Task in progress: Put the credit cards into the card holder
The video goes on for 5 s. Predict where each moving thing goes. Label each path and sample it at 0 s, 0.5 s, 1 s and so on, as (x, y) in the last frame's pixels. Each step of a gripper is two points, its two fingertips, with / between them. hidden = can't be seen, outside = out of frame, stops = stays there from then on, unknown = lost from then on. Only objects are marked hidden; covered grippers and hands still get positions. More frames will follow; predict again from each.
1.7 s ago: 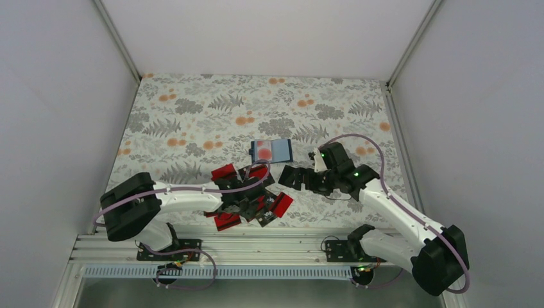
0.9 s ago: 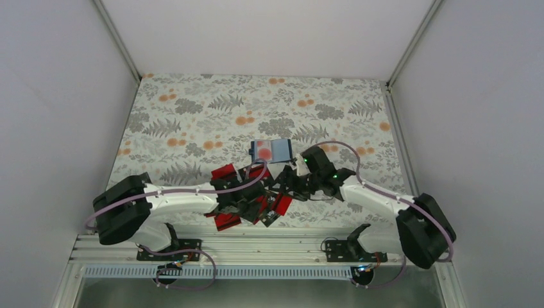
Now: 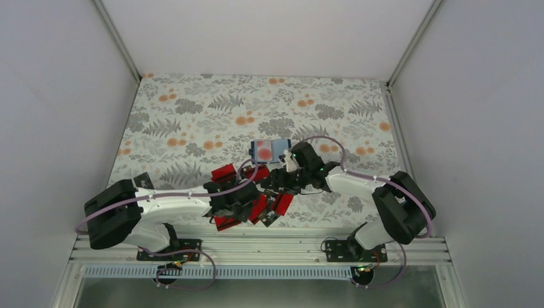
robot's left gripper: (243, 209)/(244, 209) (244, 209)/(244, 209) (241, 206)/(242, 206) (246, 200)/(246, 200) (250, 197)/(250, 197) stops
robot's right gripper: (261, 186)/(274, 190) (259, 188)/(272, 192) (260, 187)/(274, 190) (262, 187)/(277, 191) (264, 190)/(278, 193) (264, 190)/(278, 193) (264, 190)/(278, 194) (263, 193)/(277, 197) (261, 193)/(274, 198) (262, 198)/(272, 204) (260, 194)/(266, 200)

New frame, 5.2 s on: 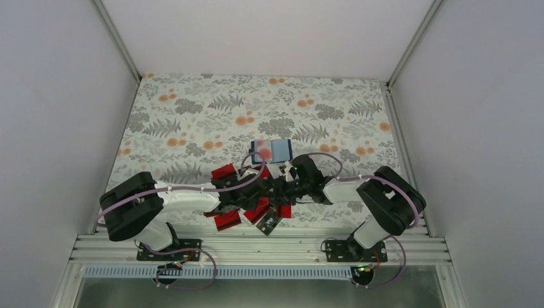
red card with black stripe: (261, 201) (261, 199) (262, 188) (265, 159) (272, 135) (280, 123) (283, 121) (284, 119) (273, 117) (262, 136) (261, 145)
robot's left gripper: (251, 197)/(251, 197) (251, 197)/(251, 197) (245, 192)/(246, 192) (248, 167)/(256, 168) (266, 145)/(275, 144) (274, 129)/(282, 129) (277, 121)/(282, 120) (283, 121)/(284, 120) (278, 119)/(278, 119) (255, 137)/(256, 137) (264, 140)/(264, 140)
robot's right gripper: (260, 194)/(265, 199) (263, 199)/(263, 199) (262, 187)/(263, 188) (269, 159)/(269, 159) (279, 134)/(279, 134) (289, 126)/(289, 127) (291, 123)/(290, 124) (292, 122)/(292, 122) (290, 116)/(292, 123) (302, 135)/(307, 139) (293, 147)/(296, 149)

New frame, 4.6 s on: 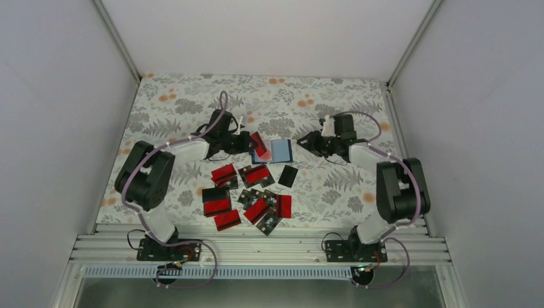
red card with black stripe: (258, 144) (262, 146) (265, 148) (267, 148) (267, 150) (268, 155) (268, 155) (270, 155) stops
robot's left gripper: (257, 144)/(258, 144) (264, 143)/(264, 143) (266, 149)/(266, 148) (267, 150)/(267, 150) (269, 150)/(269, 150) (270, 156)/(271, 155) (272, 154)/(272, 154) (274, 156)/(274, 156) (275, 156)/(275, 156) (278, 154)/(278, 154) (277, 154)/(280, 152)
robot's right gripper: (298, 142)/(303, 145) (293, 147)/(295, 149) (292, 151)/(294, 152) (292, 152)/(293, 153) (292, 153)/(292, 154) stops

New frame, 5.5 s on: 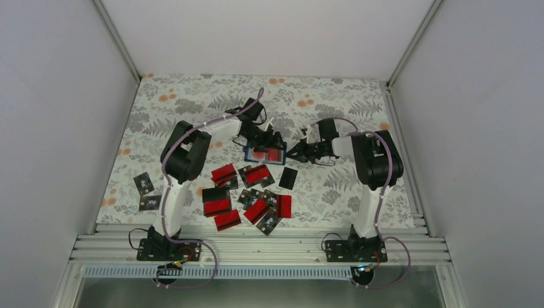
robot's left gripper: (272, 151)/(285, 149) (257, 148)/(276, 147) (231, 142)/(254, 144) (226, 144)/(239, 147) (226, 150)/(239, 153) (234, 147)/(249, 151) (245, 146)/(254, 148) (245, 147)/(253, 149) (244, 149)/(251, 152) (246, 152)/(247, 152) (246, 153)/(247, 153)
robot's right gripper: (286, 155)/(287, 156) (287, 155)/(287, 156) (289, 155)/(290, 156) (290, 156)/(292, 157) (289, 153)/(291, 154) (287, 149)/(289, 150) (283, 142)/(286, 144) stops

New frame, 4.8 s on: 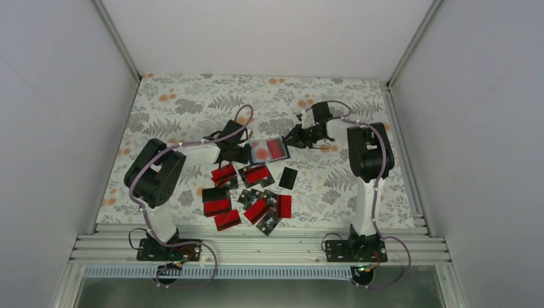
robot's right gripper: (283, 142)/(286, 143) (285, 147)/(289, 149) (285, 148)/(290, 152) (283, 148)/(287, 152) (273, 143)/(277, 146) (259, 147)/(264, 150) stops

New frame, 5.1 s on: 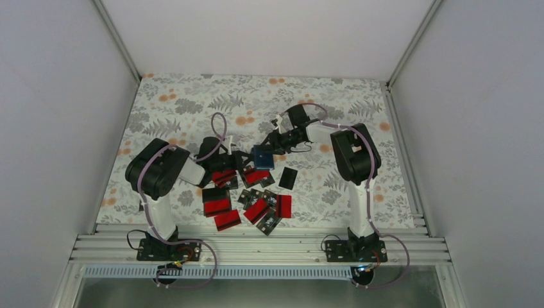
robot's left gripper: (252, 157)/(253, 157) (251, 153)/(253, 153) (250, 141)/(254, 141) (251, 152)/(254, 152) (252, 153)/(253, 153) (250, 152)/(250, 152) (256, 152)/(256, 152) (258, 152)/(259, 152) (261, 152)/(261, 152) stops

